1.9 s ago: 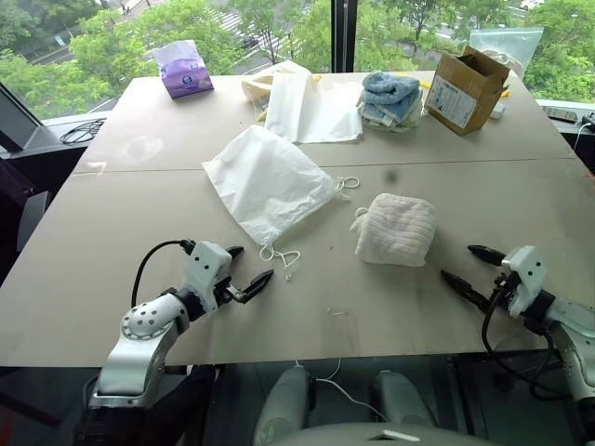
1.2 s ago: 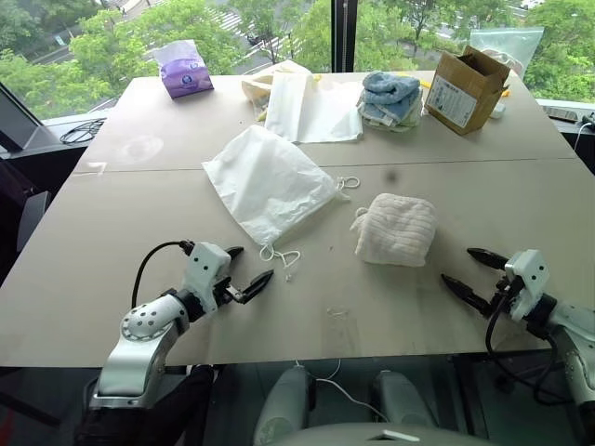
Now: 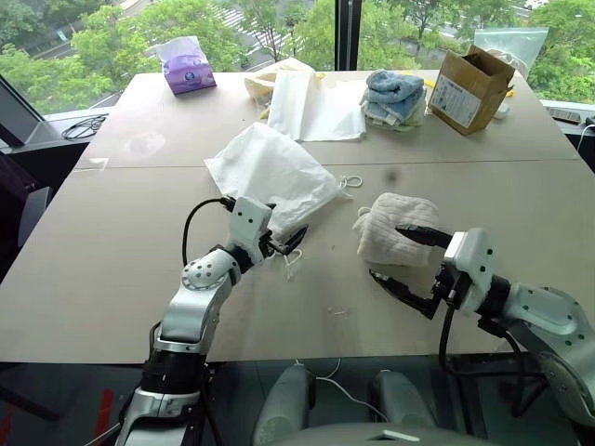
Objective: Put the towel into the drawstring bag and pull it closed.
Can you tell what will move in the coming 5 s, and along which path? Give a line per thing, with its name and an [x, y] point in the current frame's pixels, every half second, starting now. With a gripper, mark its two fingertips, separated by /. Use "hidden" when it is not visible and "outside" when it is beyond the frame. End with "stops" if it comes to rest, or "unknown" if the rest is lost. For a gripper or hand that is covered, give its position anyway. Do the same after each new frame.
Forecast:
white drawstring bag: [269, 183] [269, 183] [268, 182] [268, 178] [267, 175] [263, 170] [261, 169] [260, 170] [258, 169] [253, 166] [245, 163]
left gripper: [276, 204]/[309, 225] [277, 204]/[307, 230] [277, 203]/[300, 224] [271, 199]/[293, 217] [266, 194]/[286, 210] [266, 189]/[288, 205] [271, 192]/[293, 208] [277, 187]/[296, 205] [271, 182]/[289, 199] [248, 185]/[268, 202] [226, 185]/[245, 201]

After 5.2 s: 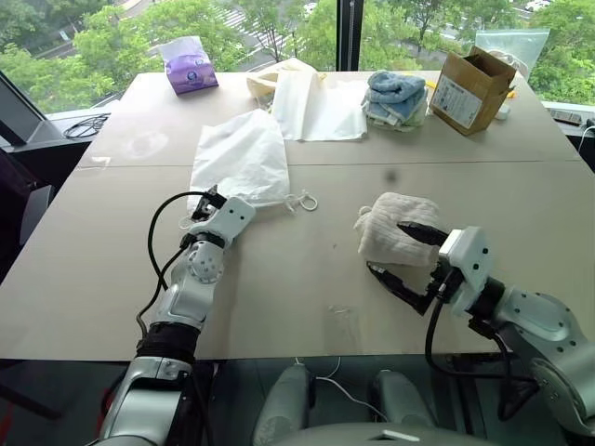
white drawstring bag: [242, 162] [259, 156] [282, 142] [283, 143] [283, 147] [290, 151] [309, 155] [301, 143] [292, 154] [285, 201] [297, 213]
folded off-white towel: [395, 230] [395, 230] [395, 230] [380, 225] [356, 223] [352, 222] [331, 217] [339, 191] [347, 164] [328, 203] [320, 218]
left gripper: [217, 185]/[236, 201] [237, 174]/[242, 177] [266, 143]/[270, 146] [266, 140]/[270, 144] [268, 143]/[271, 146] [276, 149]/[279, 153] [299, 157]/[301, 160] [311, 174]/[314, 177] [323, 185]/[326, 188] [335, 183]/[338, 185] [339, 181]/[342, 184]
right gripper: [366, 263]/[397, 224] [365, 256]/[397, 218] [407, 216]/[438, 215] [392, 214]/[404, 224] [361, 220]/[370, 227] [361, 225]/[366, 229] [337, 218]/[341, 222] [344, 188]/[348, 190] [349, 157]/[353, 158] [334, 197]/[338, 198] [329, 214]/[338, 214]

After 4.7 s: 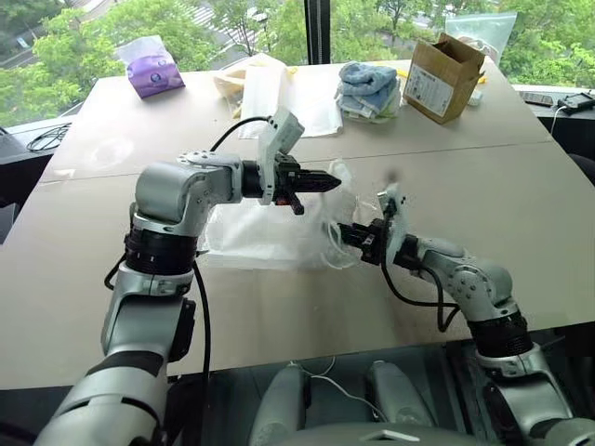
white drawstring bag: [279, 226] [308, 204] [337, 182] [339, 183] [340, 184] [340, 184] [341, 183] [341, 180] [341, 178] [342, 177] [341, 164]
folded off-white towel: [315, 230] [324, 210] [333, 189] [335, 188] [336, 188] [337, 188] [338, 187] [342, 185] [345, 184] [346, 183] [338, 169]
left gripper: [339, 180]/[342, 183] [339, 182]/[342, 184] [339, 183]/[342, 186] [337, 181]/[340, 183] [338, 180]/[341, 183] [338, 179]/[341, 182] [342, 178]/[345, 181] [330, 213]/[336, 223] [336, 236]/[345, 251] [358, 239]/[365, 248] [299, 190]/[302, 193]
right gripper: [324, 226]/[327, 227] [332, 206]/[345, 206] [340, 187]/[363, 185] [358, 192]/[376, 185] [375, 183]/[389, 174] [392, 174]/[402, 163] [418, 151]/[422, 148] [425, 129]/[429, 127] [418, 121]/[421, 119] [413, 124]/[416, 122] [431, 129]/[435, 127]

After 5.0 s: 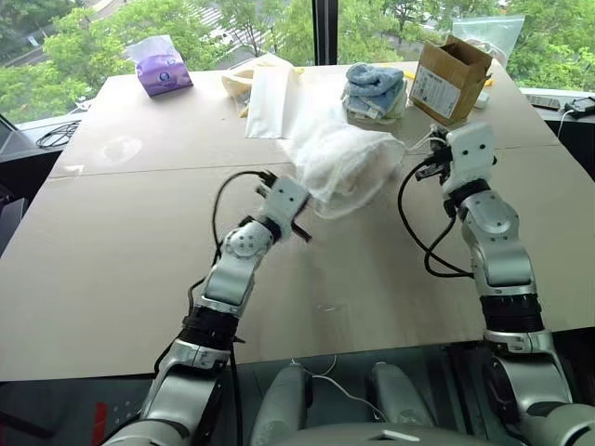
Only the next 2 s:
white drawstring bag: [341, 164] [318, 138] [320, 149] [325, 154] [335, 155]
left gripper: [299, 190]/[302, 193] [165, 145]/[168, 147] [159, 152]/[163, 154] [269, 206]/[278, 211] [240, 249]/[265, 273]
right gripper: [431, 129]/[435, 127] [480, 161]/[483, 160] [511, 175]/[515, 175] [421, 249]/[430, 234] [451, 290]/[471, 264]

